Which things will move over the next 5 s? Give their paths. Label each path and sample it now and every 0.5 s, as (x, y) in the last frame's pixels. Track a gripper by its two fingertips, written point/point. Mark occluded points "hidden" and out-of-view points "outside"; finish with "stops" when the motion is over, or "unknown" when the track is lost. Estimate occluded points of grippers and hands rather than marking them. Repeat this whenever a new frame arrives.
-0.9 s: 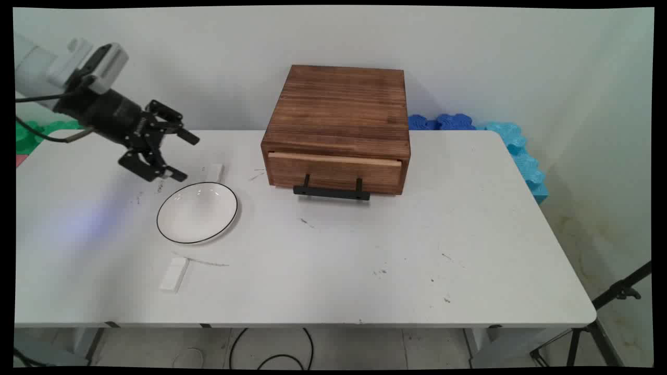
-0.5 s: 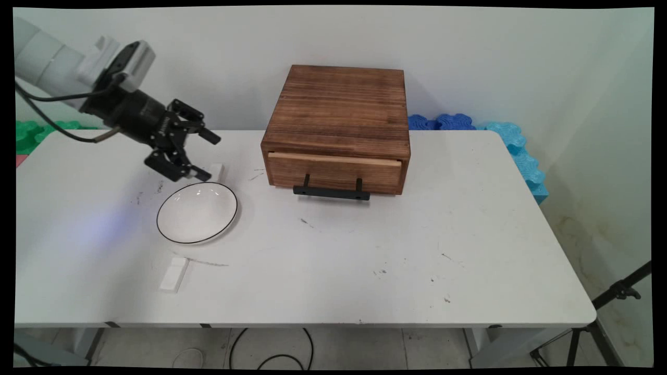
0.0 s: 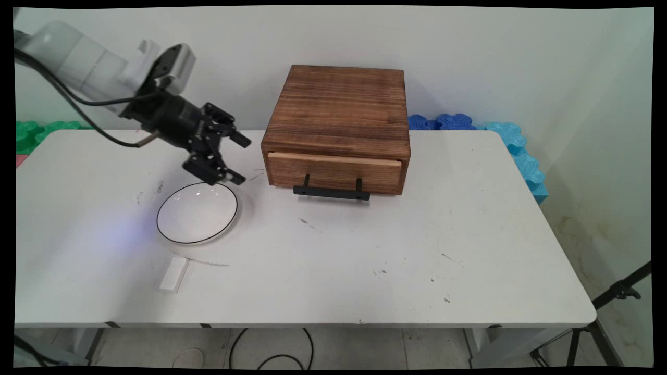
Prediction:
wooden drawer with black handle: (338, 144) (338, 144) (338, 144) (338, 144) (338, 144) (338, 144) (338, 144) (338, 144) (337, 148) (336, 154) (335, 163)
black robot gripper: (249, 144)/(243, 181) (276, 150)/(274, 187) (301, 157)/(301, 194) (319, 168)/(322, 204) (327, 177)/(329, 212) (333, 183)/(334, 218) (336, 188)/(337, 223) (336, 191)/(337, 227) (334, 195)/(336, 232) (332, 202)/(334, 240) (328, 214)/(330, 254)

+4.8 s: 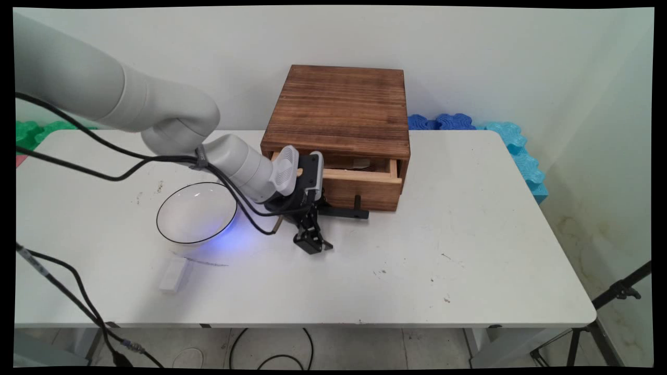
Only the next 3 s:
wooden drawer with black handle: (336, 158) (335, 169) (333, 180) (332, 191) (331, 201) (330, 210) (329, 217)
metal table knife: hidden hidden hidden (335, 167) (334, 175) (333, 183) (332, 189)
metal fork: (336, 168) (335, 179) (333, 191) (332, 203) (331, 212) (329, 222) (328, 229)
black robot gripper: (329, 208)/(332, 247) (326, 223)/(327, 264) (322, 237)/(322, 281) (319, 251)/(317, 298) (316, 263)/(312, 312) (313, 275)/(307, 327) (311, 284)/(303, 337)

